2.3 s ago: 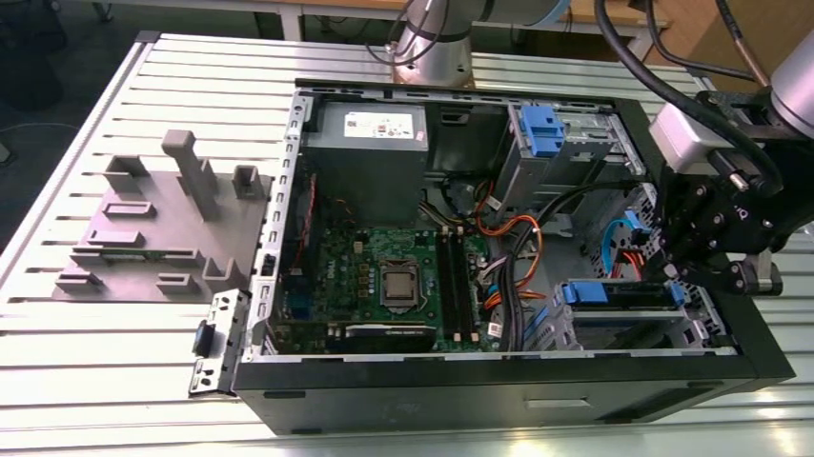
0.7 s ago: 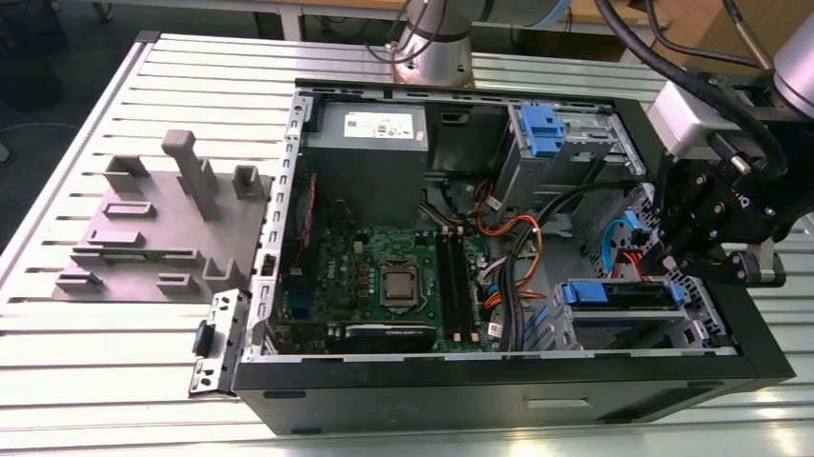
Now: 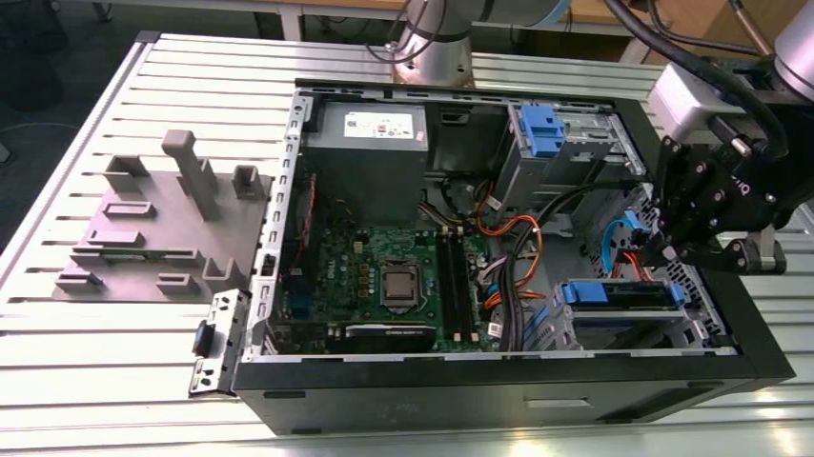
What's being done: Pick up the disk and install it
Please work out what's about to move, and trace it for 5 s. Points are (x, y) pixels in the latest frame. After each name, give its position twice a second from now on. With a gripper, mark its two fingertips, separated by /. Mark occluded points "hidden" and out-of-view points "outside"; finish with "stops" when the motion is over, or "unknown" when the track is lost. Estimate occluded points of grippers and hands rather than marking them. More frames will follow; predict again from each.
gripper: (651, 261)/(651, 261) (649, 253)/(649, 254) (645, 244)/(646, 245) (647, 237)/(647, 237) (646, 232)/(647, 233) (645, 231)/(646, 232) (644, 230)/(645, 232) (641, 224)/(647, 237) stops

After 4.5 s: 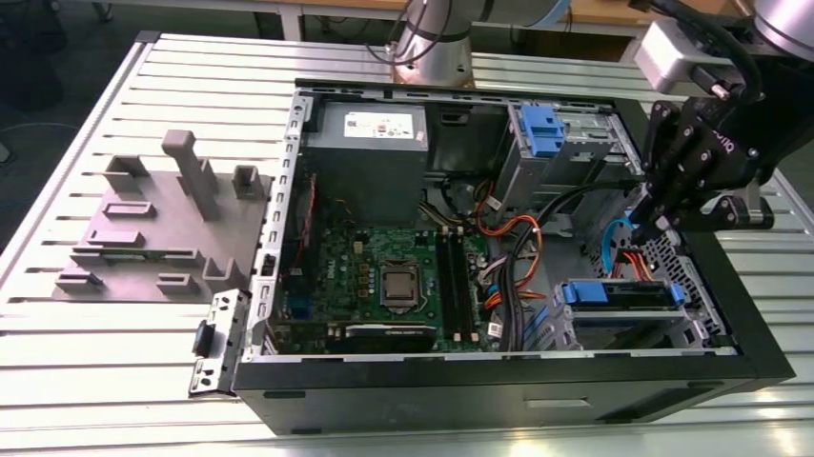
gripper: (639, 222)/(645, 235) (637, 226)/(643, 238) (636, 231)/(642, 243) (636, 236)/(641, 247) (638, 241)/(640, 246) (637, 247)/(640, 252) (636, 251)/(638, 257) (635, 258)/(638, 264) (635, 264)/(638, 270) (632, 270)/(635, 275) (630, 274)/(633, 280)

